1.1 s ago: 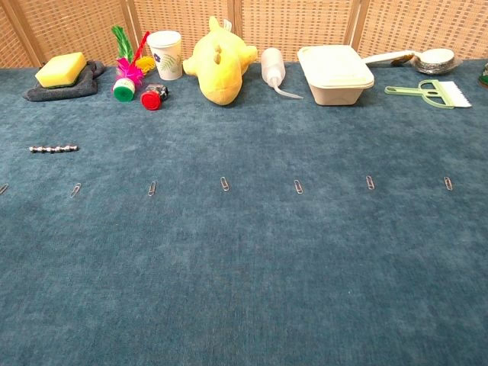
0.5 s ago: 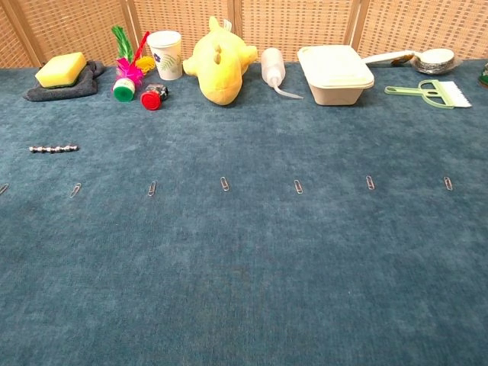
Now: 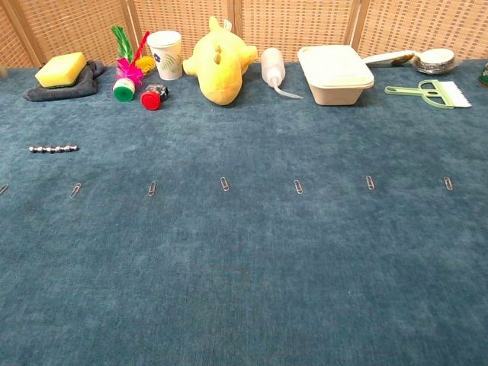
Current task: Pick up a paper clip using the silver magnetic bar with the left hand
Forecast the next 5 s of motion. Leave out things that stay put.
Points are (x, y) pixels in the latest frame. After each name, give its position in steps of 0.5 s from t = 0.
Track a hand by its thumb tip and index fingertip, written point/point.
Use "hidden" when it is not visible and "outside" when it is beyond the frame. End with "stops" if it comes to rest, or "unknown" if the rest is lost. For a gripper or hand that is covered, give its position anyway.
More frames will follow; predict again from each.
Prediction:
silver magnetic bar: (54, 149) (54, 149) (54, 149) (54, 149) (54, 149) (54, 149) (55, 149) (54, 149) (48, 148) (48, 134) (71, 127)
left robot hand: (0, 136)/(5, 75) (32, 134)/(46, 101) (44, 137)/(54, 118) (54, 142)/(63, 129) (66, 147)/(74, 138) (71, 148)/(77, 141) (72, 148)/(77, 141) (71, 151)/(75, 145) (66, 147)/(67, 141) (65, 130)/(66, 124) (86, 123)/(87, 115)

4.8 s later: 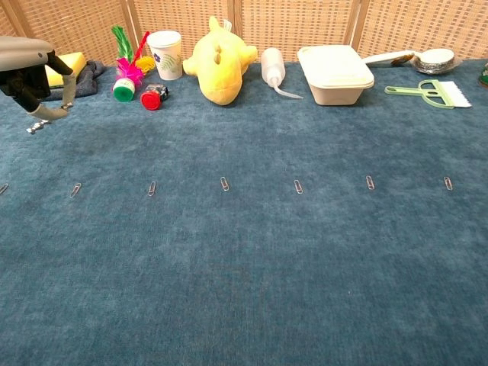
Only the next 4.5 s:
silver magnetic bar: (50, 118) (101, 141) (105, 162) (99, 172) (84, 156) (77, 124) (88, 120) (107, 138) stops
metal paper clip: (75, 190) (75, 190) (75, 190) (74, 189) (68, 174) (61, 143) (71, 134) (85, 144) stops
left robot hand: (67, 113)/(67, 106) (115, 137)/(117, 130) (119, 158)/(121, 151) (113, 168)/(115, 161) (98, 151)/(99, 144) (90, 118)/(91, 111) (99, 110)/(109, 84) (96, 127)/(118, 67) (37, 139)/(56, 73) outside

